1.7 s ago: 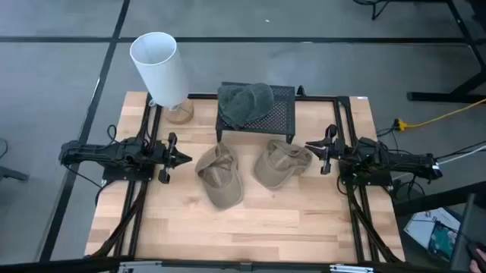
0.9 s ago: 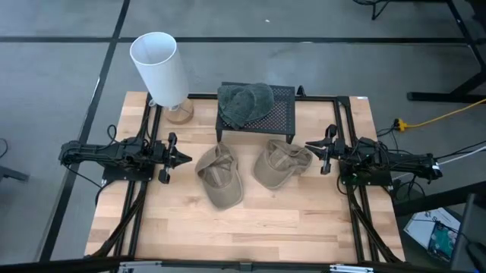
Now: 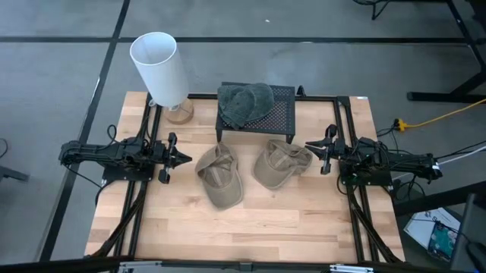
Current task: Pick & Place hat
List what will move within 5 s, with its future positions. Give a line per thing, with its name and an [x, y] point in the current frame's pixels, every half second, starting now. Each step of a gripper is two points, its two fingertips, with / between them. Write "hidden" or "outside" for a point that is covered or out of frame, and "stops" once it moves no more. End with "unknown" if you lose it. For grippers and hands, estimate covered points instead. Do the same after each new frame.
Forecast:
dark green cap: [245, 105] [245, 105] [245, 105] [245, 105] [245, 105] [245, 105] [226, 109] [206, 146] [196, 157] [191, 161] [191, 161]
robot's right gripper: [304, 147]/[304, 145] [305, 146]/[305, 144] [304, 144]/[304, 142] [287, 140]/[288, 138] [280, 104]/[281, 102] [274, 92]/[276, 90] [249, 114]/[249, 112] [242, 143]/[242, 140] [256, 140]/[256, 137] [265, 175]/[264, 173] [273, 189]/[273, 186]

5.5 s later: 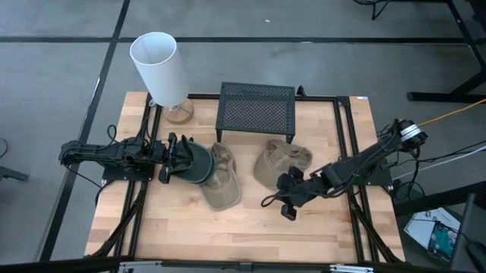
tan cap: [282, 163] [282, 163] [282, 163] [281, 163] [280, 165] [272, 168] [259, 172] [260, 177] [255, 172] [250, 162] [247, 157]
robot's left gripper: [193, 160]/[192, 160] [193, 160]/[192, 160] [193, 160]/[192, 160] [193, 160]/[192, 160] [193, 160]/[192, 160] [193, 160]/[192, 160] [193, 160]/[192, 160] [192, 159]/[192, 159] [191, 156]/[191, 156] [196, 161]/[195, 165] [218, 160]/[216, 171]
robot's right gripper: [276, 200]/[276, 197] [284, 199]/[284, 197] [281, 193]/[280, 184] [278, 186]/[276, 178] [271, 183]/[271, 182] [259, 186]/[259, 185] [251, 177]/[251, 177] [265, 175]/[265, 174] [267, 170]/[267, 169] [262, 159]/[262, 159] [262, 151]/[262, 151]

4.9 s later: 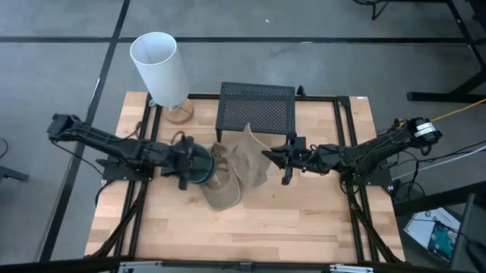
tan cap: [248, 157] [247, 158] [247, 158] [246, 159] [245, 157] [243, 155] [233, 159] [232, 169] [234, 180] [237, 183] [239, 182]
robot's left gripper: [213, 160]/[211, 171] [234, 169]/[231, 179] [242, 168]/[239, 177] [242, 165]/[240, 171] [240, 166]/[239, 167] [228, 161]/[228, 162] [208, 146]/[209, 148] [210, 154]/[210, 155] [233, 166]/[233, 168] [247, 169]/[247, 171] [246, 167]/[246, 168]
robot's right gripper: [262, 152]/[262, 151] [261, 152]/[261, 151] [261, 154]/[261, 154] [261, 156]/[261, 155] [261, 152]/[261, 152] [263, 150]/[263, 148] [260, 162]/[262, 155] [261, 176]/[262, 163] [260, 174]/[259, 160] [253, 174]/[251, 160] [254, 181]/[248, 163]

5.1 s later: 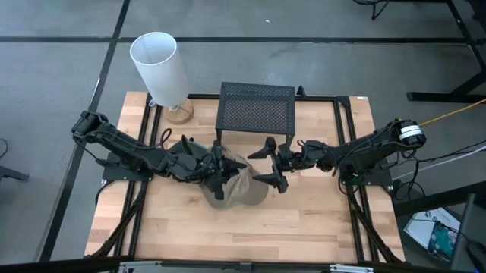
tan cap: [239, 181] [236, 178] [237, 177] [243, 171] [261, 138] [272, 116] [274, 113] [276, 109] [274, 108] stops
robot's left gripper: [247, 167]/[246, 168] [248, 162]/[248, 163] [245, 163]/[245, 165] [237, 148]/[239, 157] [212, 119]/[218, 129] [211, 120]/[217, 128] [211, 120]/[217, 128] [211, 120]/[217, 128] [211, 120]/[217, 128] [211, 120]/[217, 128] [211, 124]/[217, 133]
robot's right gripper: [253, 178]/[248, 159] [237, 183]/[234, 162] [233, 178]/[232, 168] [236, 171]/[236, 170] [255, 127]/[255, 127] [274, 93]/[275, 93] [274, 94]/[274, 94] [274, 94]/[277, 93] [264, 89]/[277, 83] [260, 87]/[275, 78] [269, 127]/[274, 116]

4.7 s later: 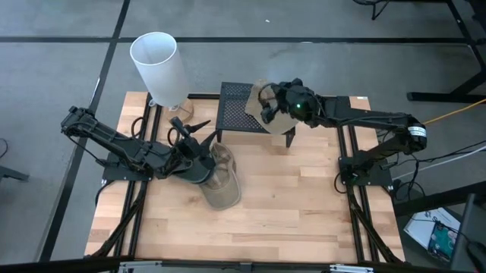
robot's right gripper: [258, 100]/[271, 88] [276, 142]/[280, 133] [277, 156]/[279, 147] [291, 151]/[294, 142] [291, 140]/[293, 132] [293, 135]/[296, 127] [302, 137]/[306, 130] [299, 135]/[304, 128] [294, 135]/[298, 127] [293, 131]/[296, 123] [291, 124]/[293, 119]

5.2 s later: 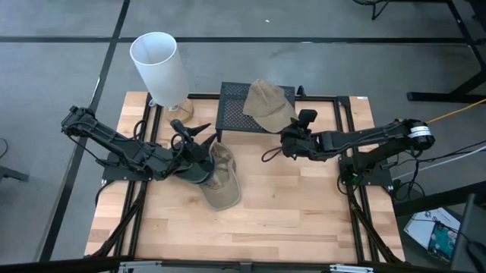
robot's right gripper: [290, 122]/[291, 120] [290, 117]/[291, 117] [293, 108]/[293, 107] [288, 111]/[288, 111] [294, 120]/[294, 119] [288, 130]/[291, 124] [272, 143]/[277, 129] [271, 106]/[282, 96] [271, 89]/[283, 84] [268, 90]/[279, 85] [269, 95]/[278, 91]

